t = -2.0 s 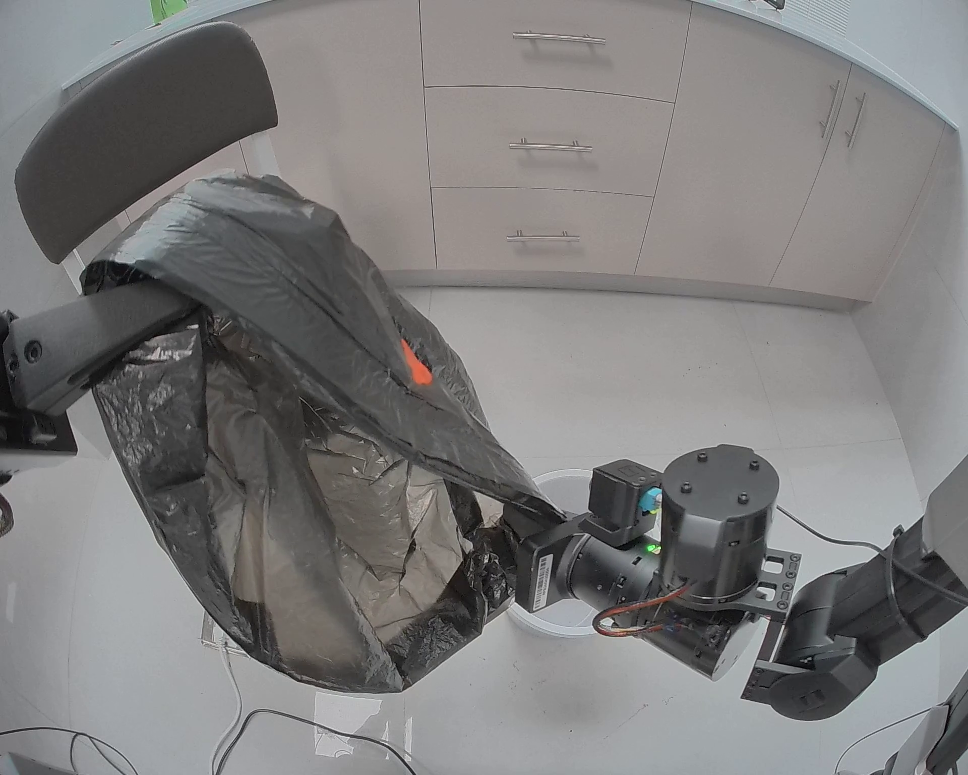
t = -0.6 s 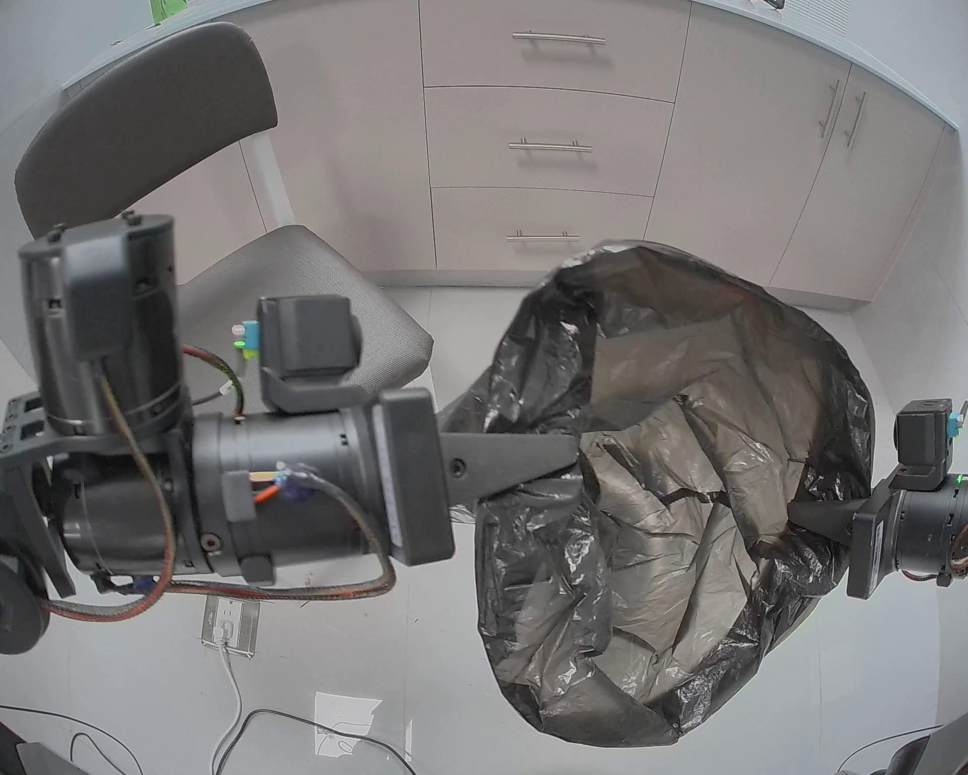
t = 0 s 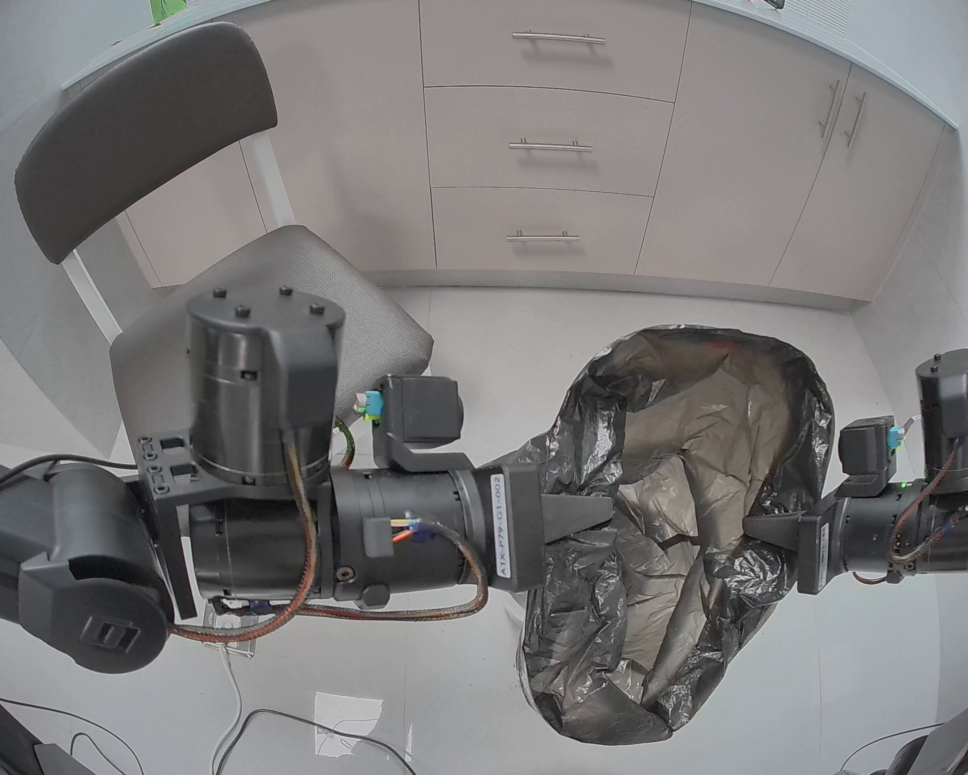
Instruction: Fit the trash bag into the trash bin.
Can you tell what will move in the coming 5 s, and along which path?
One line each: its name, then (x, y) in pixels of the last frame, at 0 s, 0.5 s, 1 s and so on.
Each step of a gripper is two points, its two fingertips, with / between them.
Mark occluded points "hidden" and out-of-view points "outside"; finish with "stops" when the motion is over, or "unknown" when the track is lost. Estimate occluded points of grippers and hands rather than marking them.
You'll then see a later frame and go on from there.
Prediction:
black plastic trash bag: (669, 524) (638, 537) (659, 542) (670, 552) (647, 587) (635, 568) (634, 559) (631, 551) (633, 543) (635, 536) (639, 546)
robot's left gripper: (602, 514)/(606, 514) (603, 527)/(607, 527) (621, 527)/(625, 526) (636, 540)/(639, 540) (685, 557)/(688, 557) (664, 526)/(668, 525) (657, 509)/(660, 508) stops
robot's right gripper: (747, 522)/(751, 520) (698, 549)/(701, 548) (733, 548)/(736, 547) (788, 532)/(791, 531) (804, 535)/(806, 534) (759, 584)/(794, 566) (713, 604)/(779, 566) (679, 557)/(748, 528) (695, 556)/(730, 541) (704, 516)/(707, 515) (695, 523)/(697, 523)

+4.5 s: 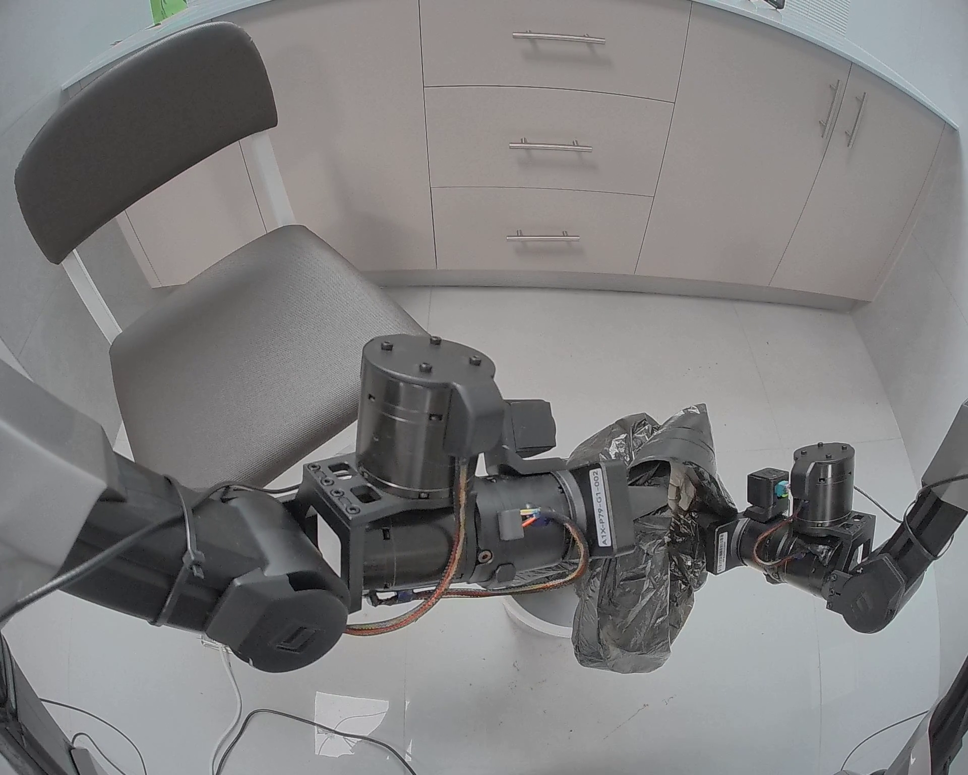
black plastic trash bag: (635, 536) (639, 546) (643, 556) (647, 564) (654, 560) (668, 550) (683, 549) (669, 550) (637, 546) (629, 541) (637, 534)
robot's left gripper: (658, 502)/(661, 501) (653, 503)/(656, 502) (650, 507)/(654, 506) (640, 526)/(643, 526) (636, 528)/(638, 528) (632, 515)/(634, 514) (671, 544)/(673, 544) (674, 558)/(676, 557) (632, 547)/(633, 546) (567, 522)/(569, 521) (596, 501)/(598, 499)
robot's right gripper: (704, 516)/(707, 515) (695, 523)/(697, 523) (708, 530)/(709, 531) (719, 543)/(719, 543) (741, 548)/(741, 549) (768, 520)/(768, 521) (785, 514)/(785, 514) (778, 522)/(778, 522) (746, 507)/(747, 507) (692, 494)/(693, 494) (707, 474)/(708, 475)

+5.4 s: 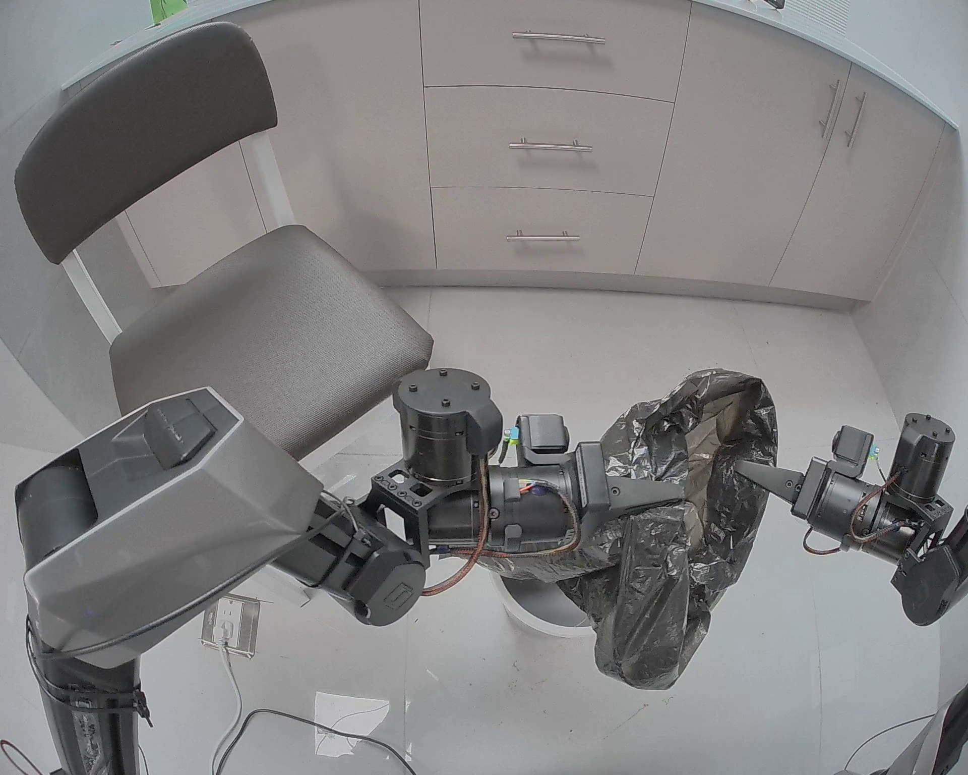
black plastic trash bag: (661, 527) (653, 527) (636, 526) (605, 525) (593, 520) (576, 525) (574, 535) (578, 552) stops
robot's left gripper: (675, 499)/(677, 497) (681, 510)/(683, 509) (618, 495)/(619, 494) (560, 486)/(562, 484) (549, 478)/(550, 476) (524, 488)/(526, 486) (519, 501)/(520, 500) (518, 514)/(519, 512) (519, 517)/(520, 516) (501, 498)/(503, 497) (517, 512)/(520, 512)
robot's right gripper: (740, 466)/(741, 467) (744, 462)/(745, 463) (717, 470)/(718, 470) (698, 476)/(699, 477) (688, 466)/(690, 467) (664, 467)/(666, 467) (659, 484)/(662, 484) (678, 500)/(681, 501) (683, 505)/(686, 505) (686, 500)/(689, 501) (692, 511)/(695, 511)

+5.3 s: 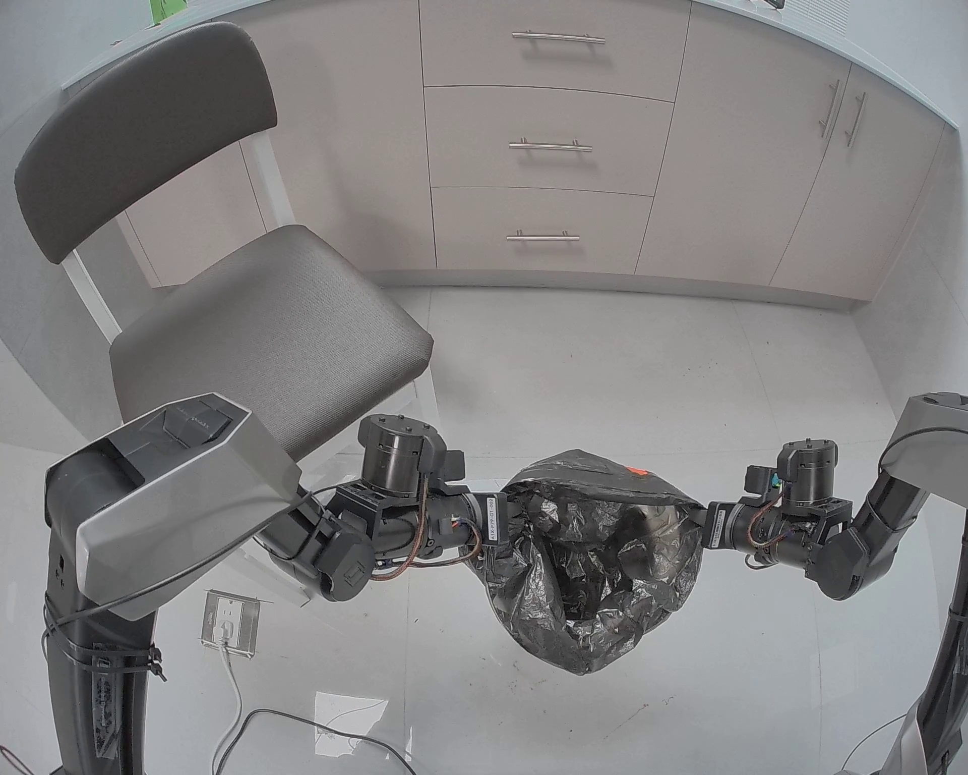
robot's left gripper: (515, 511)/(517, 511) (493, 502)/(496, 502) (498, 492)/(500, 493) (495, 492)/(498, 493) (491, 489)/(493, 489) (491, 488)/(493, 489) (491, 487)/(493, 488) (491, 488)/(493, 488) (491, 487)/(494, 488) (486, 488)/(488, 488) (461, 486)/(513, 496)
robot's right gripper: (694, 513)/(696, 513) (695, 516)/(697, 515) (695, 511)/(697, 511) (666, 516)/(721, 508) (628, 490)/(689, 472) (596, 483)/(659, 458) (589, 494)/(651, 466) (587, 487)/(649, 460) (588, 468)/(650, 445) (587, 457)/(648, 437) (589, 457)/(650, 437)

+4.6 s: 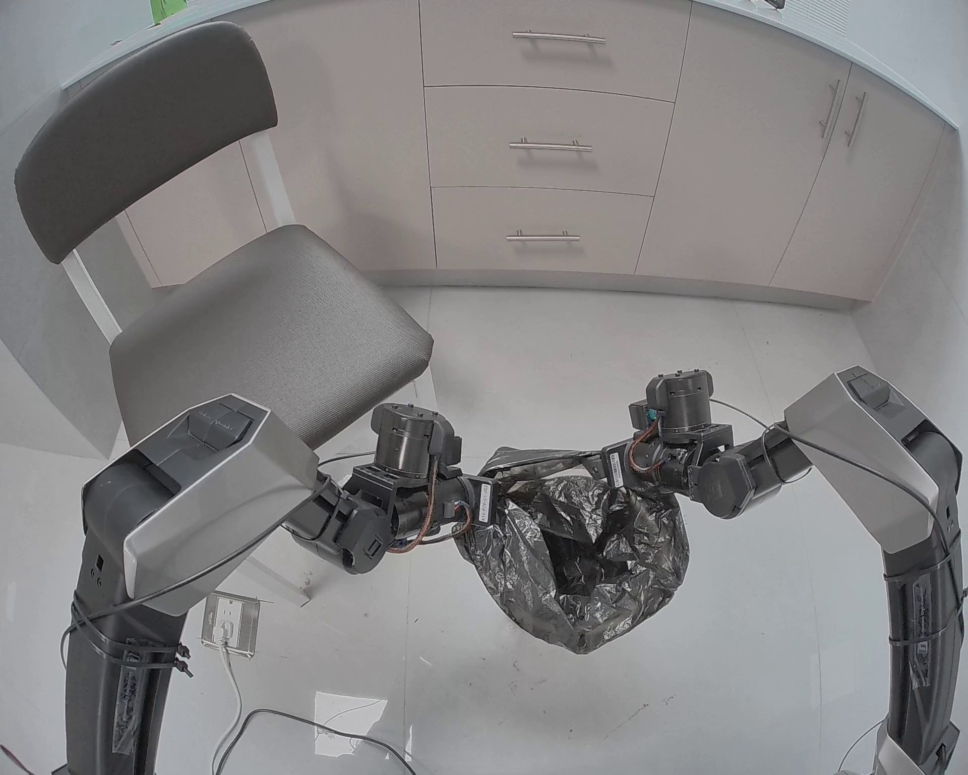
robot's left gripper: (486, 488)/(488, 488) (455, 485)/(520, 499) (414, 482)/(483, 499) (402, 496)/(471, 515) (405, 501)/(471, 521) (406, 492)/(470, 512) (409, 494)/(471, 513) (408, 498)/(470, 518) (405, 504)/(468, 522) (414, 487)/(481, 503) (412, 504)/(484, 520)
robot's right gripper: (589, 458)/(649, 437) (589, 457)/(650, 437) (591, 456)/(651, 437) (591, 460)/(651, 440) (588, 461)/(647, 441) (582, 454)/(641, 436) (588, 458)/(646, 441) (600, 456)/(657, 441) (610, 455)/(667, 441) (603, 458)/(662, 442) (617, 509)/(678, 487)

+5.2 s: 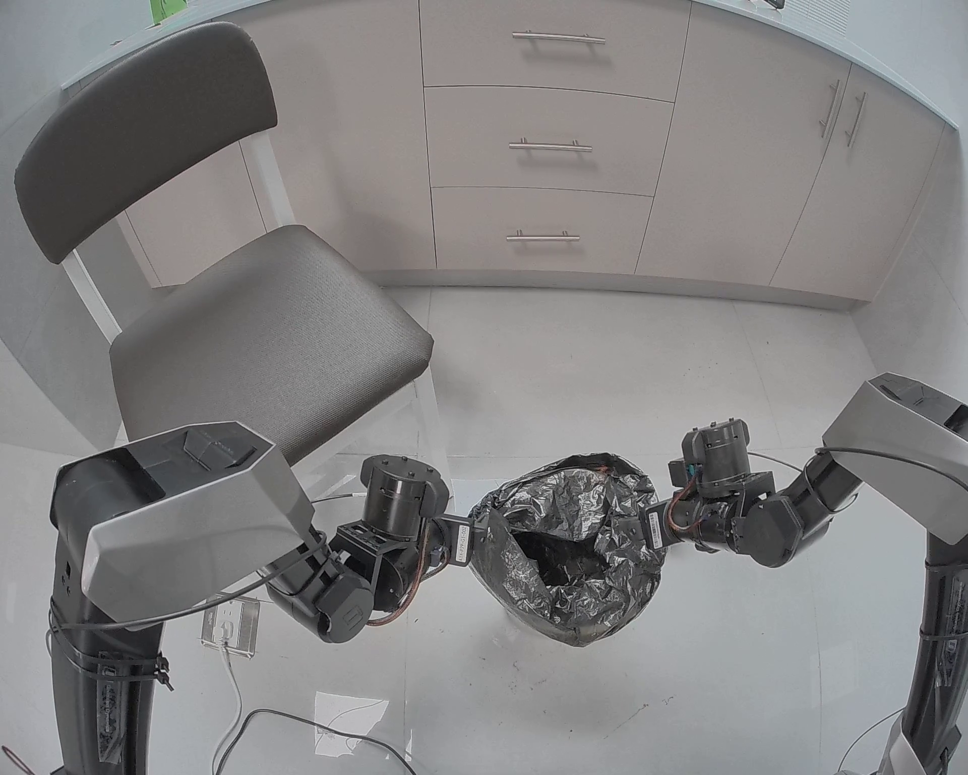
robot's right gripper: (627, 522)/(689, 501) (644, 543)/(706, 524) (667, 562)/(729, 544) (692, 581)/(753, 563) (686, 553)/(744, 539) (685, 537)/(742, 526) (674, 504)/(735, 491) (626, 475)/(689, 460) (602, 484)/(664, 468) (598, 473)/(660, 459) (602, 459)/(663, 447)

